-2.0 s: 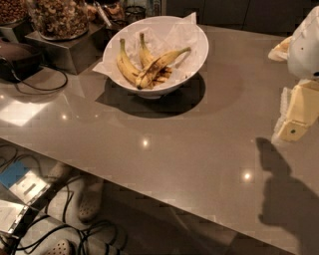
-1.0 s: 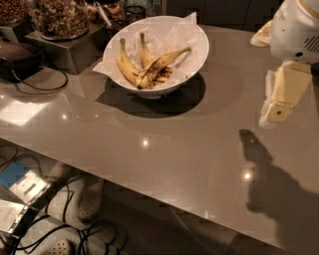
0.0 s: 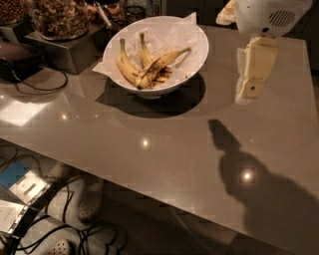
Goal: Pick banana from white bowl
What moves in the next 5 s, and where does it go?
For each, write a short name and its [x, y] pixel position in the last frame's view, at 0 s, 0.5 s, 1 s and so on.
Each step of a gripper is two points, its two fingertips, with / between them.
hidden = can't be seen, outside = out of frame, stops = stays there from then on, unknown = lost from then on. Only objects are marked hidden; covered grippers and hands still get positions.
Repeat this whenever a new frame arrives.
robot gripper: [241, 102]/[219, 21] [220, 79]/[197, 4] [204, 66]/[181, 0] [193, 59]/[170, 0] [183, 52]/[160, 0] [174, 49]/[151, 0] [167, 52]/[146, 4] [163, 57]/[144, 16] [157, 59]/[141, 27] [153, 62]/[139, 36] [154, 66]/[141, 42]

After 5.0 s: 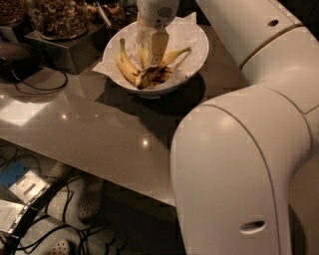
robot gripper: [154, 66]/[141, 42] [158, 68]/[144, 45] [158, 70]/[145, 48] [157, 72]/[143, 52] [157, 74]/[143, 53] [157, 75]/[142, 55] [157, 76]/[142, 56] [158, 77]/[142, 58] [158, 81]/[143, 62] [157, 83]/[144, 65] [156, 81]/[145, 66]

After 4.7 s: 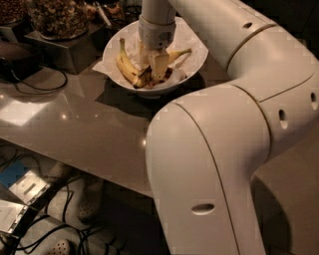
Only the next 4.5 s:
spotted yellow banana: [158, 66] [158, 66] [158, 66] [160, 62] [163, 60] [164, 58] [162, 57] [159, 52] stops
robot gripper: [156, 82]/[145, 66] [156, 80]/[145, 66] [155, 79]/[146, 65] [157, 74]/[147, 60] [159, 71]/[149, 56] [159, 69]/[149, 52] [157, 67]/[146, 48] [153, 61]/[142, 42] stops

